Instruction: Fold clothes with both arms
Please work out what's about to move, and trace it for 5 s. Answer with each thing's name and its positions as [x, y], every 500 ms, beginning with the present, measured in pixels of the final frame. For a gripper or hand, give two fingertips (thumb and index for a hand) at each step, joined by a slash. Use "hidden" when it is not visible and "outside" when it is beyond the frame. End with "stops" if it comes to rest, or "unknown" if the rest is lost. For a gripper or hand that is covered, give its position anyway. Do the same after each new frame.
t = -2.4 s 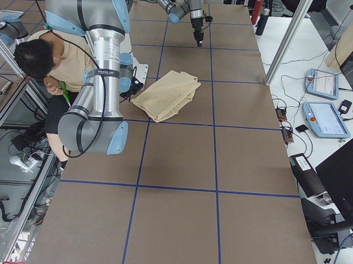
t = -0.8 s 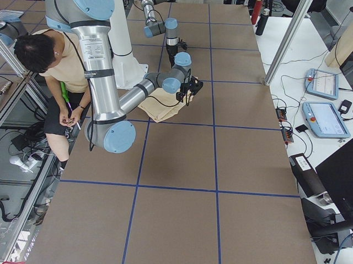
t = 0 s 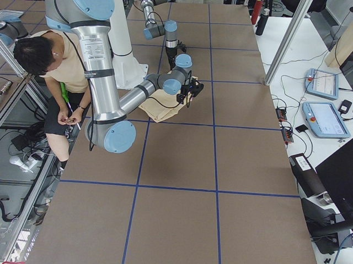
pale yellow shirt: [167, 95] [167, 95] [172, 92] [186, 83] [199, 75] [202, 74] stops
robot's left gripper: [172, 71]/[174, 73] [173, 72]/[174, 74] [184, 66]/[184, 67] [214, 62]/[214, 62] [229, 54]/[229, 55] [230, 39]/[231, 40] stops
robot's right gripper: [191, 94]/[183, 103] [191, 95]/[183, 104] [192, 95]/[184, 105] [194, 94]/[185, 103] [192, 84]/[184, 93] [184, 75]/[175, 82] [181, 75]/[171, 82] [178, 78]/[169, 83] [178, 79]/[169, 84] [176, 79]/[171, 82] [174, 81]/[173, 82]

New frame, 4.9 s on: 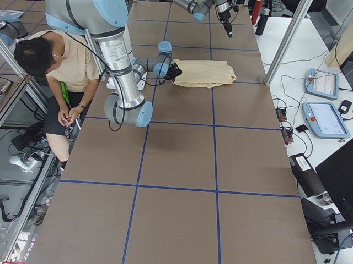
pale yellow shirt: [202, 74] [202, 74] [202, 74] [202, 74] [201, 74] [201, 74] [201, 74] [201, 74] [199, 74] [197, 74] [191, 73]
robot's left gripper: [230, 37]/[231, 38] [230, 37]/[231, 38] [224, 38]/[226, 38] [193, 51]/[196, 51] [179, 56]/[182, 57] [173, 59]/[176, 61] [169, 62]/[171, 63] [170, 63]/[170, 63] [171, 61]/[171, 61] [168, 56]/[168, 56] [164, 50]/[164, 50]
robot's right gripper: [174, 81]/[173, 82] [174, 80]/[173, 80] [173, 79]/[172, 80] [172, 79]/[171, 80] [172, 79]/[171, 80] [171, 79]/[171, 79] [171, 79]/[171, 79] [171, 79]/[171, 79] [171, 79]/[170, 79] [168, 77]/[167, 78] [162, 72]/[162, 73]

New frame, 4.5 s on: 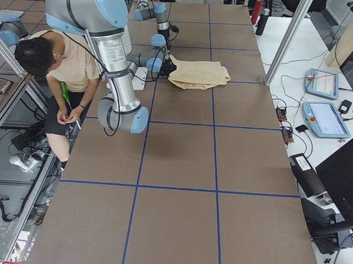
hand on the left: [65, 118]/[65, 122] [65, 118]/[65, 122] [58, 105]/[57, 108] [50, 91]/[47, 92] [46, 85]/[44, 86] [53, 97]/[51, 99] [59, 108]/[59, 111] [64, 117]/[65, 120] [64, 116]/[65, 120] [64, 116]/[66, 120] outside
robot's left gripper: [168, 56]/[168, 56] [164, 50]/[164, 50] [177, 50]/[177, 50] [197, 51]/[197, 51] [208, 54]/[208, 54] [211, 58]/[211, 58] [214, 59]/[214, 59] [219, 53]/[221, 55] [222, 41]/[223, 43] [222, 20]/[221, 24] outside/[218, 5]
robot's right gripper: [168, 77]/[167, 78] [162, 72]/[162, 73] [177, 71]/[176, 71] [196, 72]/[196, 73] [212, 76]/[211, 77] [217, 79]/[216, 80] [219, 82]/[218, 82] [232, 78]/[225, 83] [242, 90]/[235, 99] [248, 120]/[245, 133] [236, 155]/[236, 172]

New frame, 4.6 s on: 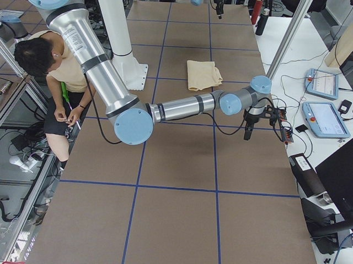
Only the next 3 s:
robot's left gripper: [223, 13]/[220, 18] outside/[217, 2] outside outside outside outside outside
robot's right gripper: [248, 129]/[246, 142] [228, 163]/[230, 182] [214, 173]/[216, 193] [211, 175]/[213, 194] [207, 180]/[209, 200] [200, 178]/[201, 197] [197, 170]/[199, 190]

